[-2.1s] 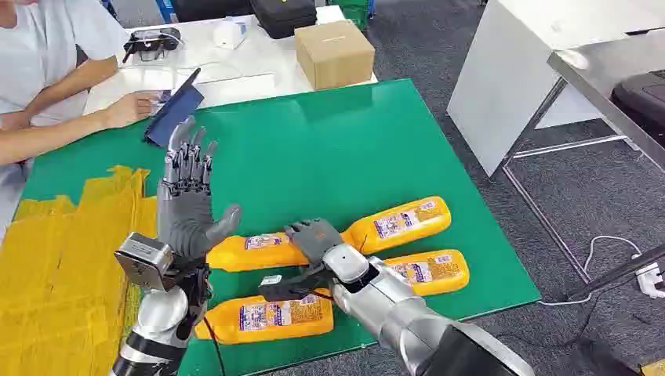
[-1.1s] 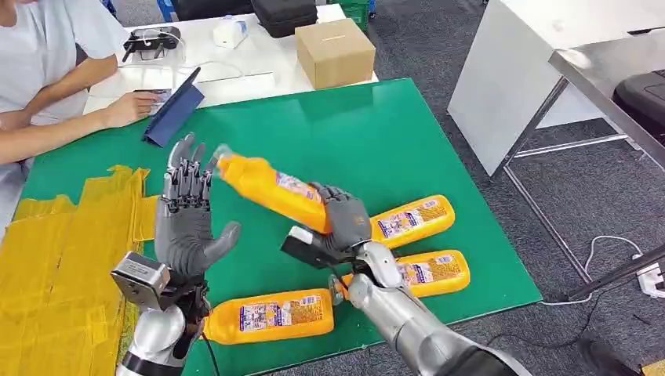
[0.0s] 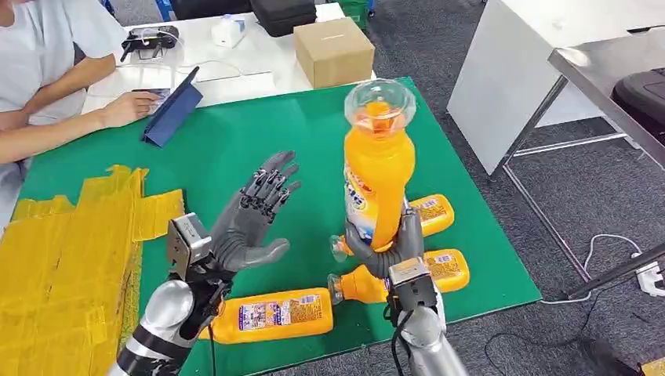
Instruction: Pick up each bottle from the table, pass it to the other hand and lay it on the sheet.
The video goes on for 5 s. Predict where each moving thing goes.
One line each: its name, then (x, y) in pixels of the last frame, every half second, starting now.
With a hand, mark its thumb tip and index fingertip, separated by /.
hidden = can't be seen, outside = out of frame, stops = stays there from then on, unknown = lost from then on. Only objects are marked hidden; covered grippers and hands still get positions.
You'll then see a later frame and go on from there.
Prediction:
orange bottle: (377, 175) (338, 184) (319, 190) (297, 200) (263, 215) (251, 215) (241, 211) (212, 161) (202, 148) (167, 165) (125, 189)
left robot hand: (286, 243)/(299, 184) (294, 250)/(302, 186) (293, 252)/(296, 187) (287, 248)/(293, 187) (278, 245)/(290, 186) (272, 241)/(282, 189) (263, 231)/(270, 198) (242, 186)/(213, 140) (224, 176)/(194, 125) (186, 186)/(170, 139) (143, 200)/(146, 160)
right robot hand: (348, 226)/(405, 203) (325, 241)/(368, 204) (313, 246)/(349, 208) (302, 253)/(329, 208) (284, 265)/(299, 210) (276, 270)/(292, 211) (270, 277)/(286, 207) (299, 269)/(335, 186) (343, 266)/(361, 181) (344, 254)/(381, 173) (335, 240)/(398, 164)
human hand on the right: (151, 93)/(161, 97) (150, 93)/(159, 97) (151, 93)/(160, 97) (151, 93)/(162, 96) (143, 90)/(152, 96) (130, 88)/(135, 96) stops

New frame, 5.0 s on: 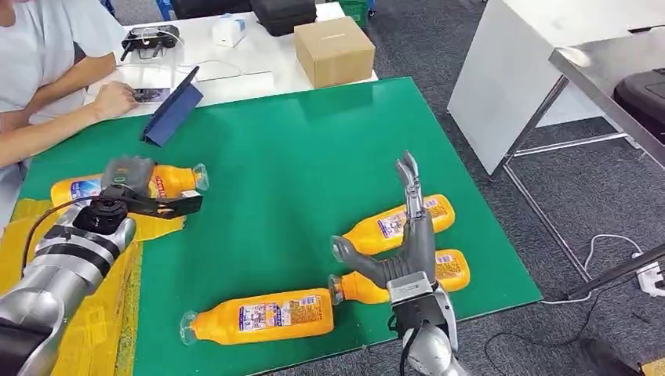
orange bottle: (125, 189) (112, 208) (127, 210) (129, 215) (154, 205) (170, 196) (169, 117) (170, 123) stops
orange bottle: (263, 317) (263, 317) (263, 317) (263, 317) (263, 317) (263, 317) (263, 317) (264, 318) (277, 302) (284, 291) (285, 273)
orange bottle: (403, 276) (403, 276) (403, 276) (403, 276) (403, 276) (403, 276) (403, 276) (404, 275) (416, 272) (422, 272) (423, 272)
left robot hand: (143, 200)/(146, 160) (133, 216)/(137, 180) (146, 220)/(152, 185) (151, 225)/(156, 187) (181, 209)/(155, 156) (184, 202)/(136, 142) (197, 193)/(144, 138) (209, 191)/(152, 136) (207, 201)/(170, 155) (205, 205)/(172, 162) (211, 205)/(180, 159)
right robot hand: (335, 240)/(398, 164) (326, 238)/(379, 162) (322, 240)/(372, 163) (318, 243)/(363, 167) (302, 260)/(331, 182) (276, 312)/(262, 243) (274, 339)/(244, 279) (283, 343)/(248, 288) (296, 330)/(266, 275) (304, 318)/(280, 262) (307, 300)/(287, 251)
human hand on the right: (130, 86)/(135, 95) (133, 87)/(140, 93) (134, 88)/(141, 93) (135, 89)/(142, 94) (112, 128)/(122, 134) (148, 177)/(161, 190) (148, 121)/(184, 140) (104, 108)/(120, 120) (121, 93)/(129, 100) (128, 91)/(136, 96) (130, 93)/(139, 97)

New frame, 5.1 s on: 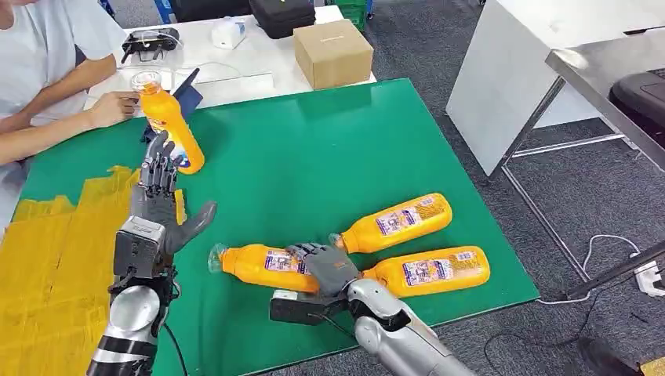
orange bottle: (285, 269) (288, 263) (293, 252) (306, 231) (320, 208) (339, 199) (340, 191) (338, 190) (302, 209) (270, 227) (267, 228)
left robot hand: (213, 205)/(182, 158) (221, 204)/(190, 155) (220, 207)/(189, 157) (200, 202)/(177, 158) (177, 194)/(161, 158) (244, 222)/(242, 186) (265, 249)/(276, 202) (261, 254)/(278, 204) (263, 254)/(282, 203) stops
right robot hand: (308, 296)/(288, 249) (308, 288)/(289, 243) (314, 282)/(304, 234) (318, 268)/(324, 220) (322, 253)/(345, 204) (335, 241)/(366, 192) (338, 234)/(369, 183) (338, 232)/(368, 181) (310, 253)/(330, 196) (284, 273)/(296, 211) (283, 274)/(292, 212)

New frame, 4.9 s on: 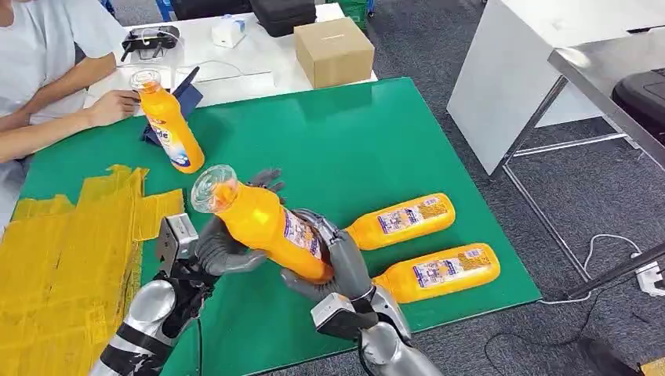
orange bottle: (269, 227) (261, 231) (263, 239) (268, 244) (274, 245) (288, 246) (299, 247) (299, 247) (289, 248) stops
left robot hand: (265, 252)/(286, 200) (266, 256)/(287, 200) (262, 246)/(282, 199) (261, 240)/(279, 204) (268, 244)/(283, 207) (280, 256)/(295, 198) (292, 264)/(305, 190) (305, 263)/(304, 190) (317, 268)/(294, 195) (316, 266)/(298, 201) (317, 265)/(313, 211)
right robot hand: (284, 273)/(294, 211) (279, 276)/(285, 216) (278, 283)/(283, 224) (281, 286)/(287, 228) (283, 286)/(294, 230) (286, 286)/(305, 232) (289, 286)/(315, 234) (289, 287)/(315, 234) (286, 293)/(309, 234) stops

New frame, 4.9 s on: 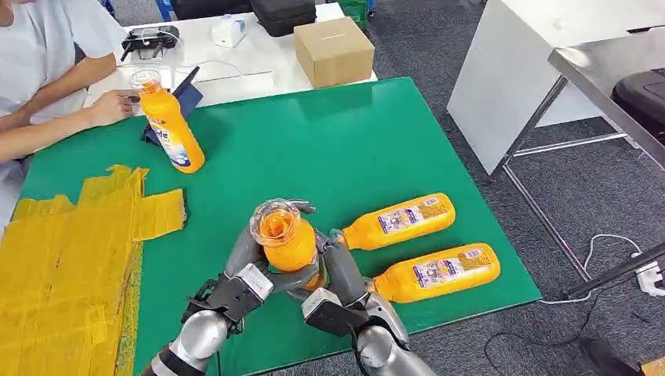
orange bottle: (290, 246) (288, 246) (247, 216) (139, 190) (71, 227) (97, 250) (119, 248) (120, 252) (120, 252) (119, 252) (109, 231)
left robot hand: (317, 265)/(314, 210) (316, 264)/(311, 218) (277, 234)/(252, 191) (171, 210)/(183, 154) (123, 237)/(131, 189) (140, 258)/(148, 216) (163, 254)/(163, 200) (176, 247)/(161, 192) (183, 219)/(131, 169) (184, 221)/(158, 182) (183, 221)/(174, 181)
right robot hand: (287, 291)/(311, 231) (286, 292)/(311, 231) (294, 279)/(327, 204) (335, 244)/(399, 169) (382, 236)/(445, 175) (384, 236)/(447, 178) (383, 235)/(446, 177) (382, 237)/(446, 179) (381, 240)/(437, 180) (389, 238)/(404, 172) (433, 214)/(440, 168)
human hand on the right: (131, 91)/(139, 95) (131, 91)/(139, 95) (131, 91)/(139, 95) (129, 92)/(137, 96) (130, 91)/(138, 95) (129, 91)/(137, 93) (132, 91)/(140, 96) (132, 91)/(140, 95) (124, 100)/(132, 103) (101, 152)/(103, 162) (98, 216)/(86, 233)

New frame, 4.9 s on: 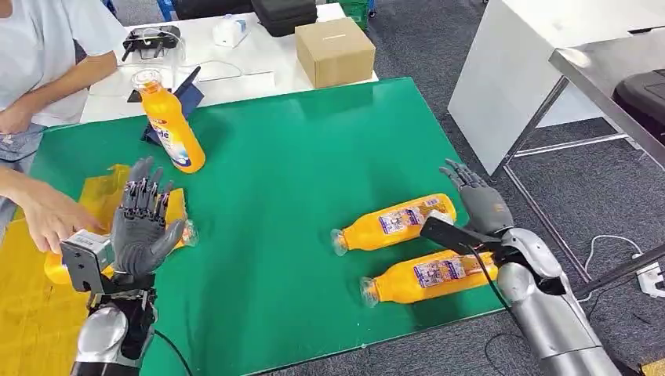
orange bottle: (117, 250) (73, 154) (103, 130) stops
orange bottle: (396, 222) (396, 222) (394, 220) (395, 221) (395, 220) (398, 221) (395, 197) (392, 179) (389, 173) (349, 188) (310, 202)
left robot hand: (182, 222)/(171, 183) (190, 214)/(186, 175) (209, 212)/(207, 167) (214, 211)/(213, 166) (222, 207)/(222, 162) (228, 206)/(228, 163) (239, 224)/(241, 177) (252, 240)/(255, 187) (269, 249)/(270, 188) (285, 253)/(277, 182) (301, 256)/(285, 175)
right robot hand: (434, 215)/(441, 168) (428, 211)/(436, 166) (401, 227)/(402, 184) (403, 235)/(395, 192) (401, 236)/(389, 195) (405, 239)/(394, 204) (395, 219)/(398, 175) (383, 206)/(405, 163) (367, 203)/(416, 175) (336, 219)/(372, 180) (305, 235)/(329, 186)
human hand on the right: (104, 228)/(81, 245) (75, 166)/(104, 186) (103, 134)/(130, 151) (120, 92)/(132, 91) (135, 93)/(144, 98) (137, 93)/(146, 100) (135, 90)/(144, 96) stops

